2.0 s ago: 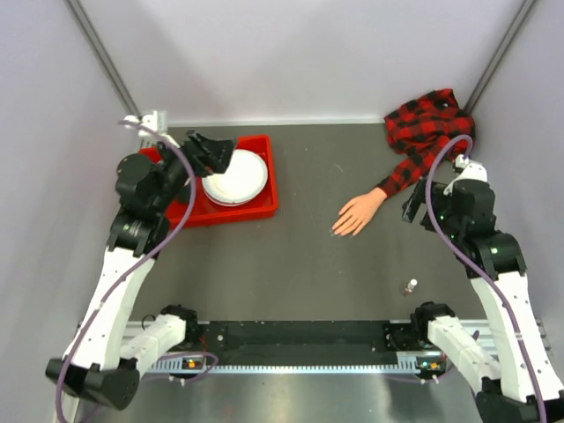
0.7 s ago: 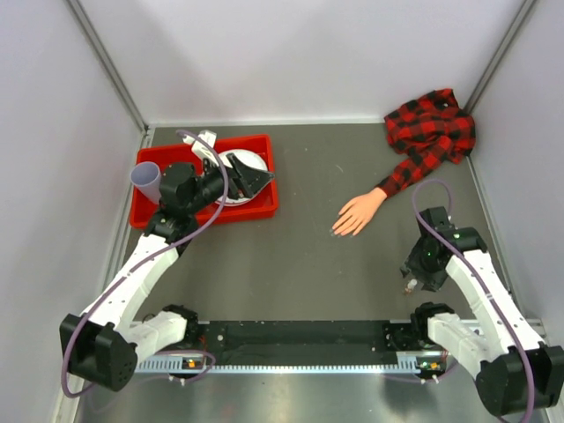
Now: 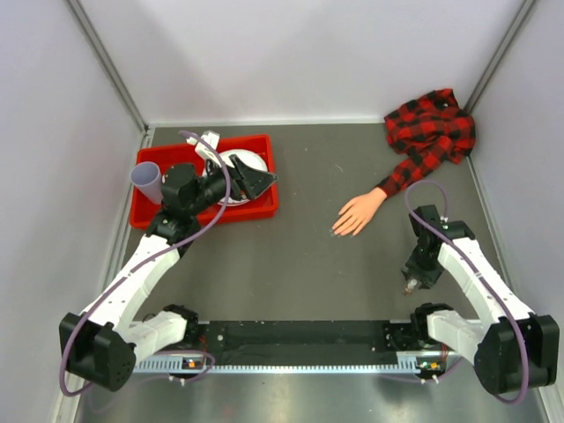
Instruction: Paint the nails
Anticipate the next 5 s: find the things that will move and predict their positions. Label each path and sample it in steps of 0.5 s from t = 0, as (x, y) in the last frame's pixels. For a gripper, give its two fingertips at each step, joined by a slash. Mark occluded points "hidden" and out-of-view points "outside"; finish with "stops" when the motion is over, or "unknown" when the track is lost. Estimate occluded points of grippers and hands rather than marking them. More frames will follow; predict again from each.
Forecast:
glass nail polish bottle: (408, 290) (408, 290) (400, 282) (369, 250) (341, 247) (328, 264) (328, 268) (329, 269) (324, 238) (314, 233) (314, 235)
white nail polish brush cap: (412, 283) (412, 283) (405, 275) (376, 247) (349, 244) (338, 260) (336, 263) (337, 264) (332, 230) (322, 224) (321, 229)
robot's left gripper: (260, 174)/(276, 175) (261, 176)/(277, 176) (262, 177)/(278, 178) (294, 199)/(304, 203) (318, 231)/(321, 247) (326, 253)/(324, 266) (329, 267)/(326, 277) (331, 273)/(330, 276) (327, 239)/(328, 244) (312, 234)/(316, 239) (314, 235)/(317, 240)
robot's right gripper: (410, 280)/(420, 286) (411, 281)/(418, 285) (414, 283)/(415, 284) (384, 243)/(386, 244) (341, 245)/(342, 244) (337, 259)/(338, 258) (336, 261)/(337, 259) (336, 261)/(337, 260) (336, 241)/(351, 238) (324, 230)/(338, 232) (318, 226)/(327, 228)

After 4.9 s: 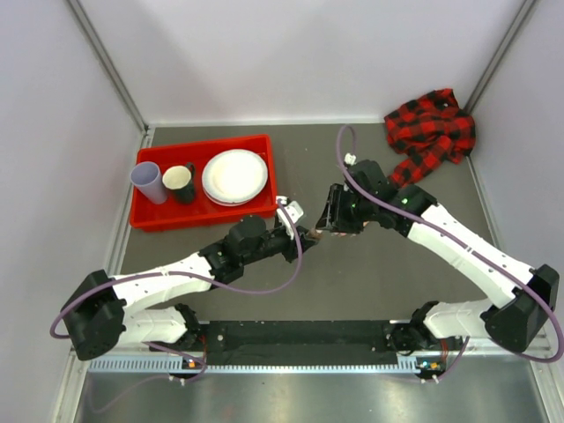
glass nail polish bottle: (315, 234) (314, 237) (315, 256) (316, 272) (309, 238) (306, 235) (305, 235) (313, 263) (314, 277) (306, 235) (302, 224)
white nail polish brush cap: (321, 228) (320, 232) (322, 250) (320, 262) (316, 228) (313, 227) (311, 230) (316, 255) (319, 266) (311, 225) (306, 214)
robot's left gripper: (314, 235)/(317, 240) (314, 237)/(317, 242) (317, 257)/(319, 262) (318, 278)/(317, 282) (311, 236)/(314, 240) (306, 235)/(310, 239) (305, 236)/(309, 240) (314, 261)/(316, 266) (318, 283)/(316, 288) (308, 230)/(311, 235) (302, 224)/(306, 229)
robot's right gripper: (318, 227)/(329, 229) (320, 228)/(321, 228) (319, 246)/(320, 245) (315, 263)/(315, 262) (319, 234)/(330, 232) (310, 230)/(323, 229) (307, 225)/(313, 225) (311, 249)/(313, 248) (313, 268)/(313, 266) (319, 232)/(331, 227) (309, 216)/(321, 214)

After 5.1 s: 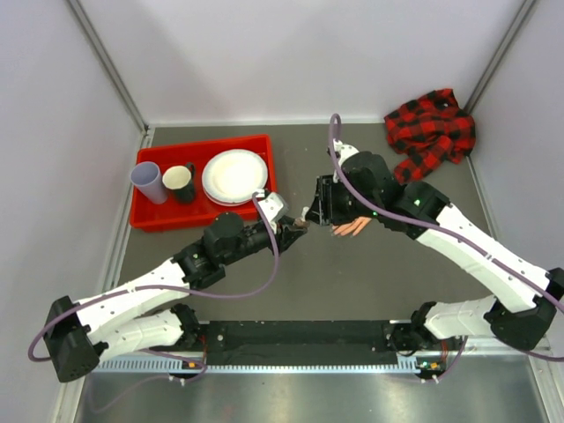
glass nail polish bottle: (301, 224) (302, 227) (313, 257) (320, 273) (315, 236) (309, 231) (309, 233) (312, 236) (312, 237) (311, 238) (315, 259)
white nail polish brush cap: (305, 213) (307, 219) (317, 247) (325, 261) (320, 226) (315, 223) (315, 226) (316, 230) (316, 231) (315, 232) (318, 252)
robot's left gripper: (302, 224)/(306, 229) (304, 227)/(307, 232) (311, 245)/(313, 251) (324, 279)/(322, 284) (318, 236)/(320, 241) (311, 229)/(314, 234) (311, 232)/(314, 237) (311, 237)/(314, 242) (311, 237)/(314, 242) (310, 238)/(313, 243) (317, 263)/(318, 268)
robot's right gripper: (308, 216)/(319, 214) (303, 220)/(308, 219) (310, 237)/(311, 236) (319, 268)/(319, 265) (315, 248)/(335, 233) (309, 230)/(328, 227) (309, 226)/(320, 225) (312, 222)/(320, 221) (314, 224)/(319, 223) (312, 226)/(319, 225) (315, 248)/(316, 248)

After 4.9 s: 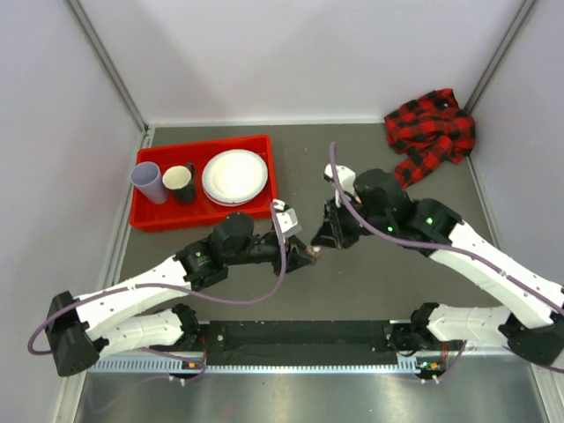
glass nail polish bottle: (314, 253) (319, 284) (317, 251) (311, 236) (309, 240) (314, 266) (318, 269) (319, 253) stops
white nail polish brush cap: (317, 247) (323, 276) (325, 242) (317, 229) (315, 233) (320, 257) (325, 257) (326, 242) (329, 240) stops
robot's left gripper: (314, 254)/(316, 260) (323, 288)/(321, 294) (317, 232)/(320, 238) (310, 228)/(313, 233) (309, 232)/(312, 238) (323, 281)/(321, 287) (324, 273)/(323, 279) (318, 251)/(320, 256) stops
robot's right gripper: (314, 240)/(315, 240) (315, 271)/(315, 269) (314, 246)/(328, 230) (311, 222)/(322, 218) (313, 224)/(314, 223) (319, 266)/(319, 264) (323, 262)/(323, 260) (323, 243)/(324, 242) (325, 241)/(326, 239) (330, 240)/(331, 238) (331, 239)/(332, 238)

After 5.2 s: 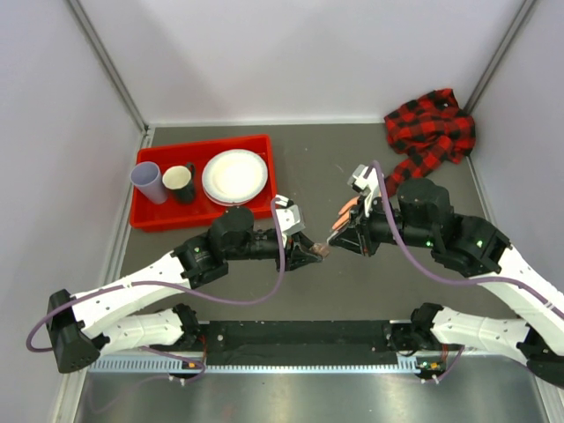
glass nail polish bottle: (321, 250) (320, 247) (316, 248) (312, 215) (319, 182) (310, 170) (311, 176) stops
white nail polish brush cap: (332, 237) (337, 240) (344, 234) hidden hidden hidden hidden hidden hidden hidden hidden
robot's left gripper: (320, 250)/(321, 256) (319, 248)/(321, 254) (317, 249)/(319, 255) (310, 221)/(314, 226) (327, 185)/(332, 189) (310, 170)/(314, 173) (311, 175)/(316, 179) stops
robot's right gripper: (332, 238)/(333, 237) (336, 241)/(337, 239) (345, 232)/(347, 231) (362, 231)/(364, 231) (365, 225)/(367, 225) (363, 228)/(365, 228) (366, 231)/(368, 232) (361, 230)/(363, 230) stops

